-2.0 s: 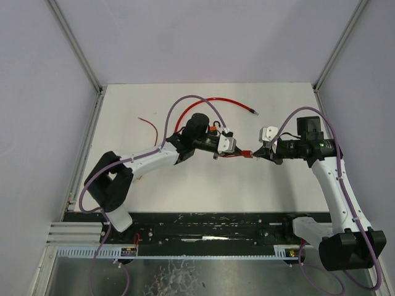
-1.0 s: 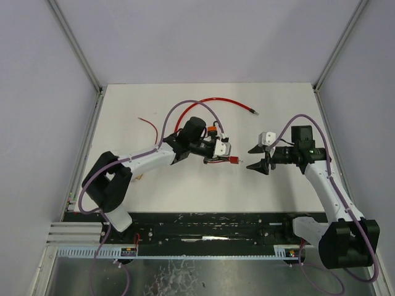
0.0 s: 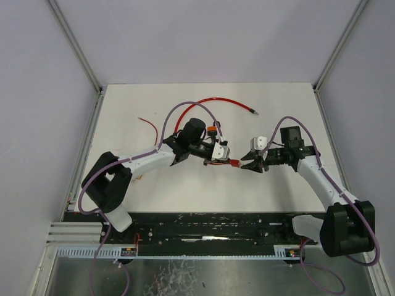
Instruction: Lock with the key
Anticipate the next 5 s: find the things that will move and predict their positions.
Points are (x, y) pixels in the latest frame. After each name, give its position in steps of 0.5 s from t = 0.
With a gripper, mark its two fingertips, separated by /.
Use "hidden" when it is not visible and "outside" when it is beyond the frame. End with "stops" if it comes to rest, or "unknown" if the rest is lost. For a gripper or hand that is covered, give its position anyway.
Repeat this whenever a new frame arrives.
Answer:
red cable-loop padlock: (225, 163) (226, 162) (227, 160) (227, 157) (226, 154) (224, 156) (225, 156) (228, 153) (227, 152) stops
small silver keys: (241, 166) (242, 166) hidden hidden (239, 158) hidden hidden (242, 158) (241, 156) stops
robot's left gripper: (233, 163)/(233, 163) (232, 163)/(232, 163) (234, 159)/(234, 159) (232, 157)/(232, 157) (229, 153)/(229, 153) (232, 152)/(232, 152) (228, 149)/(228, 149) (227, 148)/(226, 150) (226, 142)/(222, 159) (232, 149)/(229, 161) (233, 153)/(232, 153)
robot's right gripper: (241, 168)/(241, 161) (240, 165)/(240, 165) (243, 164)/(243, 164) (243, 161)/(243, 161) (239, 159)/(239, 159) (242, 157)/(242, 157) (239, 157)/(239, 157) (242, 159)/(242, 159) (242, 162)/(242, 162) (240, 155)/(240, 155) (239, 155)/(239, 155)

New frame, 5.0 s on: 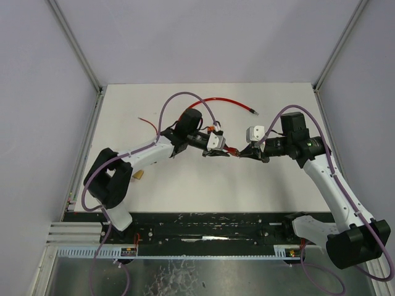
red cable-loop padlock: (226, 150) (226, 149) (227, 148) (230, 148) (224, 141) (237, 126) (255, 131) (263, 134) (268, 137) stops
small silver keys: (241, 155) (241, 154) hidden (245, 152) (253, 146) (282, 141) stops
robot's left gripper: (233, 152)/(232, 155) (232, 152)/(232, 152) (235, 148)/(235, 148) (229, 146)/(229, 146) (226, 142)/(226, 142) (241, 129)/(241, 129) (259, 134)/(259, 134) (265, 130)/(266, 130) (263, 132)/(275, 134) (234, 110)/(251, 121) (190, 110)/(210, 116)
robot's right gripper: (239, 155)/(239, 155) (240, 154)/(240, 154) (245, 152)/(245, 152) (245, 153)/(245, 153) (258, 150)/(258, 150) (282, 140)/(282, 140) (279, 138)/(286, 137) (286, 120)/(300, 115) (288, 131)/(302, 128) (281, 138)/(297, 129) (275, 144)/(289, 132)

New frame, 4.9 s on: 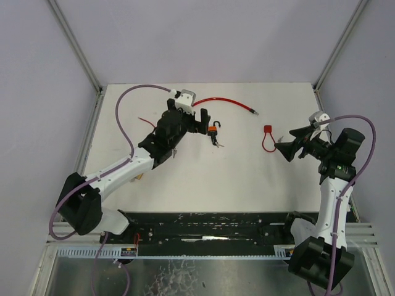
orange padlock with black shackle: (214, 129) (214, 129) (214, 129) (214, 129) (214, 129) (214, 129) (216, 137) (223, 153) (227, 153) (233, 158) (237, 163)
robot's left gripper: (191, 110)/(212, 117) (200, 126)/(218, 131) (204, 125)/(222, 128) (205, 127)/(218, 130) (206, 127)/(216, 129) (209, 128)/(217, 130) (211, 131)/(219, 134) (226, 152)/(229, 160) (227, 149)/(229, 158) (238, 156)/(238, 166) (239, 158)/(239, 167)
robot's right gripper: (275, 144)/(289, 132) (274, 145)/(288, 134) (274, 145)/(287, 135) (274, 145)/(287, 135) (274, 145)/(287, 135) (274, 145)/(287, 135) (274, 146)/(286, 135) (264, 163)/(273, 142) (250, 169)/(250, 146) (247, 171)/(247, 150) (244, 173)/(243, 163)

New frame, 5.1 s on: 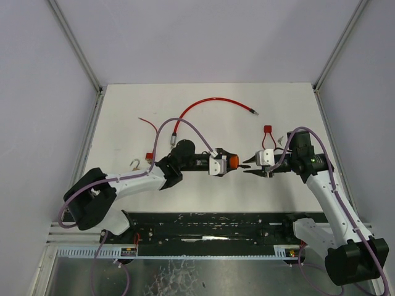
robot's left gripper: (239, 158)/(239, 168) (239, 160)/(239, 169) (238, 159)/(238, 169) (229, 141)/(232, 162) (236, 151)/(235, 169) (240, 159)/(239, 171) (241, 163)/(239, 173) (242, 164)/(240, 172) (243, 164)/(242, 172) (244, 164)/(243, 171) (244, 166)/(244, 169)
robot's right gripper: (244, 172)/(243, 164) (243, 173)/(242, 164) (243, 168)/(243, 168) (244, 161)/(244, 161) stops

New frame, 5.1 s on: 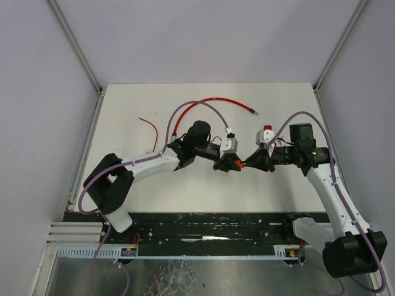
robot's left gripper: (244, 166)/(243, 169) (242, 168)/(241, 171) (242, 168)/(241, 171) (241, 168)/(241, 172) (241, 168)/(240, 171) (241, 168)/(240, 171) (241, 167)/(240, 170) (241, 167)/(240, 170) (241, 167)/(240, 170) (236, 156)/(235, 172) (241, 158)/(240, 170)

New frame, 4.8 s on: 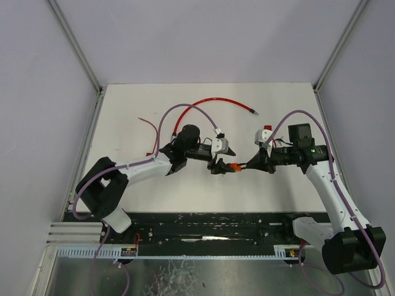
orange padlock with black shackle: (238, 167) (238, 166) (239, 166) (239, 166) (240, 166) (244, 175) (245, 182) stops
black-headed keys: (224, 170) (225, 170) (225, 171) (225, 171) (225, 171) (230, 183) (237, 194) stops
robot's left gripper: (238, 157)/(237, 170) (242, 163)/(240, 173) (242, 163)/(240, 173) (244, 166)/(242, 174) (244, 168)/(243, 171) (247, 177)/(247, 180) (248, 183)/(248, 186) (248, 184)/(249, 186) (249, 184)/(249, 187) (247, 183)/(248, 186) (246, 182)/(246, 185)
robot's right gripper: (247, 166)/(247, 166) (248, 165)/(248, 165) (248, 166)/(248, 166) (248, 166)/(248, 166) (248, 166)/(248, 166) (250, 172)/(250, 172) (250, 180)/(250, 180) (250, 181)/(250, 181) (251, 182)/(251, 182) (249, 182)/(249, 182) (247, 181)/(247, 181)

